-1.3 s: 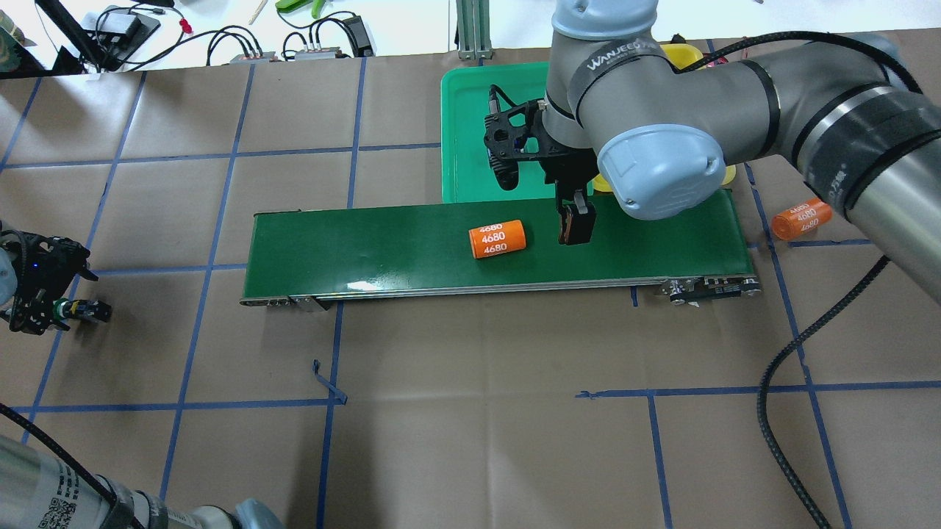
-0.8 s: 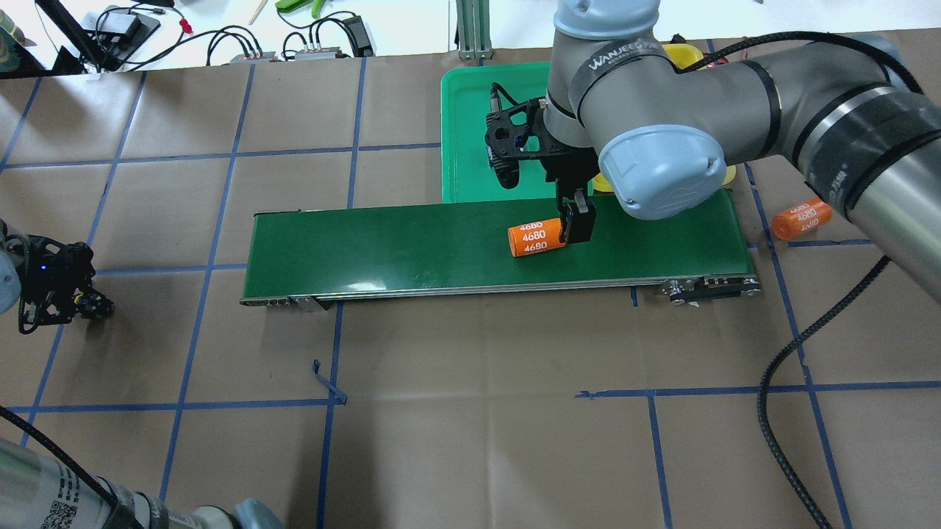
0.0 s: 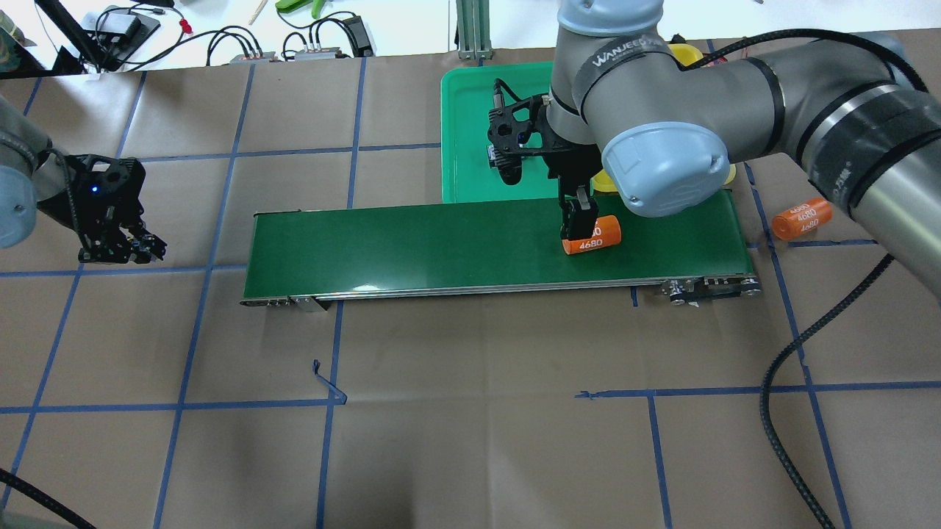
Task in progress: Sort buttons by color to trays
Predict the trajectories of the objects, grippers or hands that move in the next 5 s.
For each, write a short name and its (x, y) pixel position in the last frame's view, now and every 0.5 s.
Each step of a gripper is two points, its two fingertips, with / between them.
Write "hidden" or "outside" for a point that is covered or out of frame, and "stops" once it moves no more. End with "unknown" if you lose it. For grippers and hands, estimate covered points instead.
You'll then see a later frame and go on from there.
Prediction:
green push button: (140, 247) (214, 242) (289, 245) (318, 244) (337, 243) (365, 241) (396, 239) (435, 237) (468, 236) (497, 236) (524, 230)
orange cylinder: (591, 235) (624, 232) (655, 231) (686, 229) (709, 228) (746, 233) (779, 247) (800, 285) (810, 306) (813, 314) (815, 320)
robot's left gripper: (151, 244)/(146, 262) (233, 230)/(231, 247) (291, 232)/(289, 249) (291, 216)/(296, 253) (261, 210)/(296, 246) (233, 194)/(294, 207) (219, 199)/(289, 199) (216, 204)/(288, 201) (215, 202)/(287, 199) (213, 196)/(285, 192) (211, 195)/(284, 191)
robot's right gripper: (568, 234)/(556, 178) (569, 233)/(558, 178) (568, 233)/(557, 177) (565, 233)/(556, 177) (555, 239)/(548, 184) (552, 240)/(546, 185) (534, 230)/(534, 176) (489, 226)/(495, 174) (464, 239)/(469, 190) (506, 249)/(506, 201) (540, 244)/(539, 219)

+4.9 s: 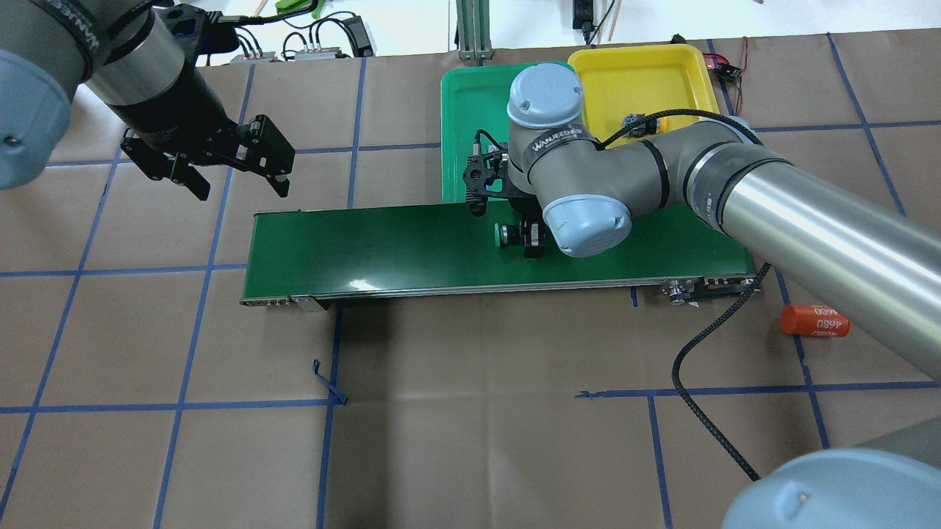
green push button: (519, 235) (543, 210) (552, 165) (532, 107) (523, 113) stops
robot's right gripper: (533, 250)/(533, 217) (566, 218)/(564, 200) (567, 152)/(564, 134) (543, 104)/(540, 88) (537, 114)/(534, 89) (551, 115)/(550, 69) (568, 130)/(595, 86) (621, 163)/(678, 128) (647, 169)/(725, 148) (659, 176)/(746, 168) (669, 162)/(752, 161)

